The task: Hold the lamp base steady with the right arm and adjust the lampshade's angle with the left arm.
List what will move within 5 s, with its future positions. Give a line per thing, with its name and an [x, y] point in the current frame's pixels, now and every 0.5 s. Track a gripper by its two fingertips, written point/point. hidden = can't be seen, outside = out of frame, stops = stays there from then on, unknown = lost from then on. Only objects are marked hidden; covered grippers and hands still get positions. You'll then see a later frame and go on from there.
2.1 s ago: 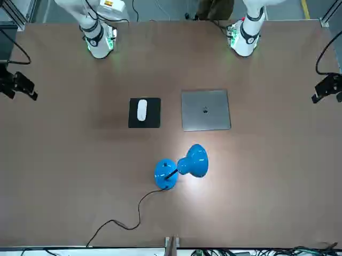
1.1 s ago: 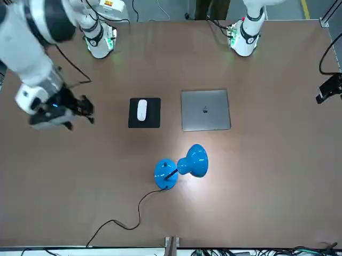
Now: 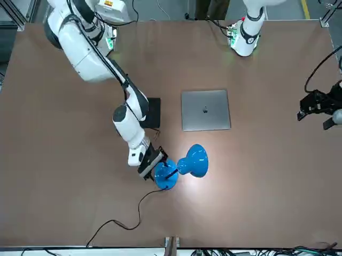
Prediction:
left gripper: [167, 166]/[154, 181] [171, 171]/[160, 183] [170, 175]/[165, 183] [170, 179]/[166, 184] stops
right gripper: [299, 120]/[325, 129] [263, 125]/[285, 143] [227, 127]/[244, 152] [208, 139]/[221, 165] [195, 143]/[205, 170] [188, 143]/[193, 171] [187, 147]/[192, 175] [185, 151]/[190, 179] [181, 151]/[187, 179] stops

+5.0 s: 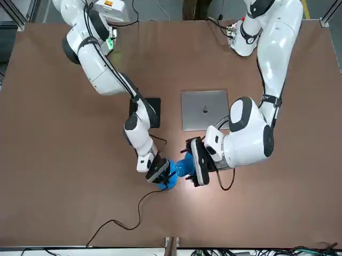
blue lampshade: [192, 164] [192, 164] [192, 163] [192, 163] [191, 162] [190, 157] [189, 152] [189, 149] [189, 147] stops
right gripper: [181, 152]/[185, 179] [180, 155]/[184, 177] [180, 157]/[184, 175] [180, 157]/[184, 175] [180, 157]/[184, 173] [179, 155]/[185, 167] [179, 153]/[185, 161] [179, 151]/[185, 158] [179, 151]/[185, 156] stops

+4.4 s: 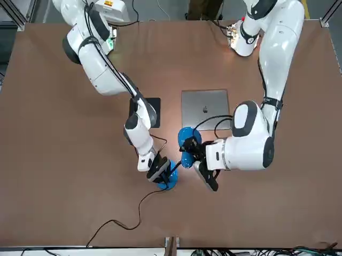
left gripper: [170, 181]/[167, 185] [170, 181]/[167, 185] [170, 181]/[167, 185] [170, 181]/[166, 185] [169, 181]/[166, 185] [169, 181]/[164, 187] [170, 181]/[162, 189] [174, 173]/[160, 188] [158, 158]/[142, 169] [120, 128]/[99, 133] [86, 121]/[64, 121]
right gripper: [180, 150]/[185, 155] [180, 149]/[185, 154] [180, 148]/[185, 153] [190, 140]/[196, 145] [204, 131]/[209, 135] [246, 127]/[249, 124] [268, 134]/[270, 127] [287, 130]/[288, 123] [292, 117]/[315, 116] [296, 109]/[319, 107] [298, 107]/[322, 105]

